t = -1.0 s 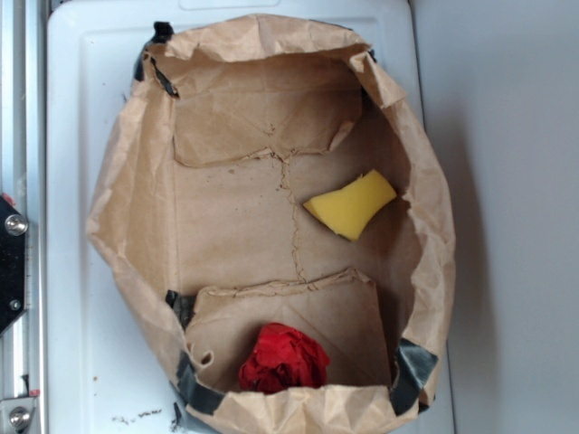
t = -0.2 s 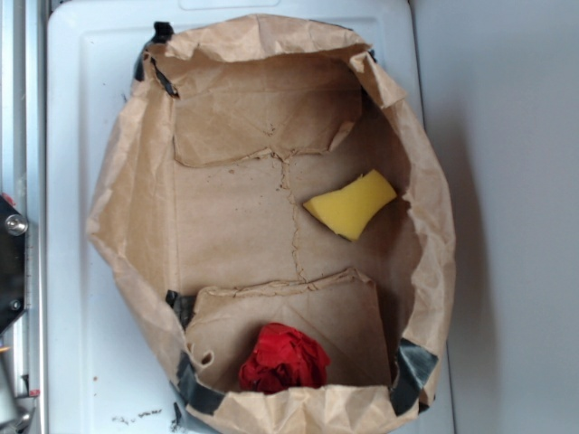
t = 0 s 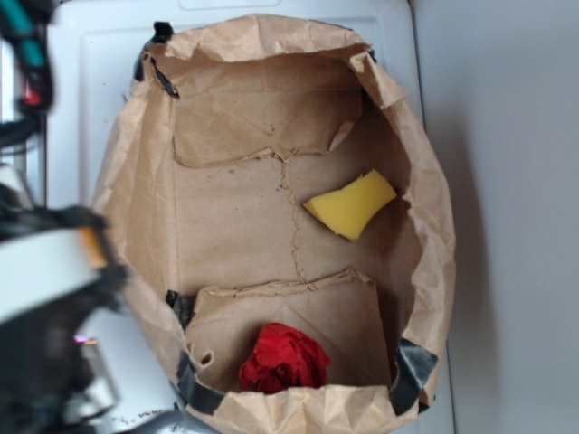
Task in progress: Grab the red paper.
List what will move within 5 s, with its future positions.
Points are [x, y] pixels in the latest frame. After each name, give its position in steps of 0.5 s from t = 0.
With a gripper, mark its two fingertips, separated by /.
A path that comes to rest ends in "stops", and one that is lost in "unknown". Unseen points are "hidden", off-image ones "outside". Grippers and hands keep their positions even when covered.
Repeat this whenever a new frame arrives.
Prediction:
black robot gripper: [34, 212]/[114, 398] [175, 235]/[181, 390] [303, 237]/[258, 366] [359, 226]/[281, 337] [366, 203]/[262, 303] [348, 185]/[237, 282] [348, 183]/[237, 280] [321, 182]/[213, 285] [299, 185]/[204, 285] [295, 200]/[211, 298] [280, 244]/[213, 330]

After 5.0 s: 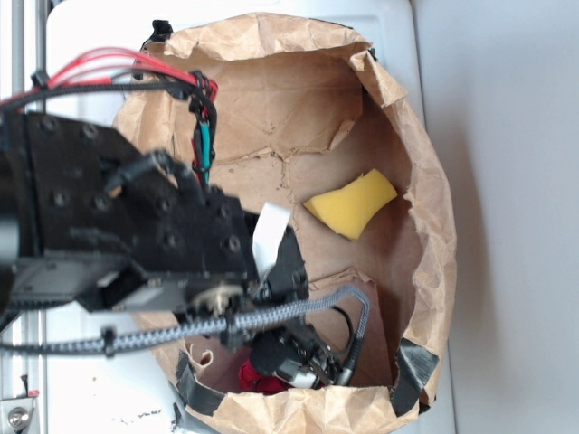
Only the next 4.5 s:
black robot gripper: [280, 244]/[213, 330] [293, 280]/[231, 360] [312, 303]/[253, 375] [316, 322]/[261, 387] [308, 337]/[276, 377] [309, 300]/[278, 341] [311, 263]/[280, 305] [300, 215]/[266, 261] [285, 163]/[249, 212] [264, 146]/[228, 196]

